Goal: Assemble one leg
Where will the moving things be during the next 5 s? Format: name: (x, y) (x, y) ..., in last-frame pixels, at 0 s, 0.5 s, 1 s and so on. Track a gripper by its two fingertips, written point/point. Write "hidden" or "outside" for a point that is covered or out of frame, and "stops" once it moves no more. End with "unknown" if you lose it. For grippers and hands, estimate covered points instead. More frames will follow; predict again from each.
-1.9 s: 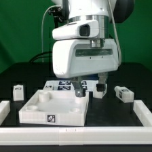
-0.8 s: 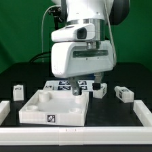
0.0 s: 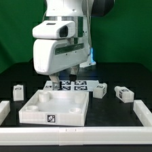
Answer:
white square tabletop: (56, 107) (56, 107) (56, 107) (56, 107) (56, 107) (55, 107) (55, 108) (68, 111) (85, 112) (99, 113) (109, 116)
gripper: (58, 88)/(71, 82) (50, 91)/(55, 84) (49, 92)/(55, 84) (61, 98)/(65, 89) (62, 100)/(66, 91) (64, 96)/(64, 94) (64, 96)/(64, 95) (75, 99)/(75, 98) (78, 100)/(78, 99) (98, 101)/(97, 100) (104, 103)/(104, 102)

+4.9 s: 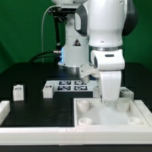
gripper: (104, 103)/(104, 102) (105, 105)/(103, 100) (105, 108)/(102, 98) (103, 105)/(101, 95) (104, 95)/(105, 87) (98, 95)/(112, 89) (113, 91)/(131, 87) (117, 90)/(135, 86) (117, 90)/(135, 86) (115, 95)/(133, 91) (117, 95)/(130, 92)

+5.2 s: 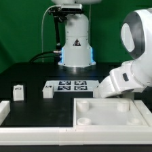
white table leg with tags: (125, 94) (125, 94) (124, 80) (123, 75) (121, 74) (120, 77) (132, 83) (133, 84) (135, 86) (138, 93) (140, 100)
gripper: (120, 94)/(127, 92) (120, 94)/(127, 92) (119, 80)/(127, 79) (117, 78)/(125, 76) (115, 75)/(125, 74) (111, 77)/(120, 76) (125, 85)/(134, 84) (120, 87)/(130, 86) (128, 90)/(137, 89) (134, 97)/(143, 96) (131, 103)/(140, 101)

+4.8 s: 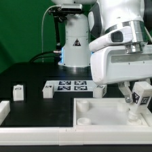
white square tabletop: (109, 116) (109, 116) (107, 115) (105, 115) (105, 115) (105, 115) (105, 115) (105, 115) (105, 115) (106, 115) (107, 115)
white table leg with tags: (140, 100) (139, 101) (137, 103) (136, 105) (137, 105) (137, 105) (137, 105) (137, 105) (137, 105) (138, 105) (139, 104)
gripper: (133, 102)/(142, 100) (131, 103)/(140, 101) (132, 107)/(141, 105) (128, 107)/(137, 106) (122, 108)/(142, 105) (122, 108)/(142, 105) (124, 100)/(145, 98) (131, 101)/(151, 96) (130, 102)/(151, 94) (132, 103)/(145, 98) (134, 103)/(144, 99)

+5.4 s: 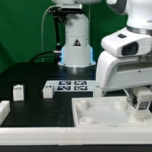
gripper: (134, 102)/(146, 100) (133, 101)/(147, 103) (135, 100)/(145, 105) (134, 98)/(151, 108) (128, 100)/outside (124, 104)/outside (127, 104)/outside (134, 103)/(147, 102) (131, 101)/(144, 103) (132, 100)/(141, 104) (138, 100)/(143, 105)

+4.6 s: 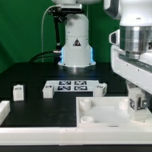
gripper: (134, 100)/(142, 105) (136, 98)/(146, 107) (131, 98)/outside (127, 101)/outside (132, 102)/(151, 101) (133, 102)/(146, 102) (131, 101)/(144, 104) (135, 100)/(142, 105) (135, 98)/(143, 107) (128, 99)/outside (125, 102)/outside

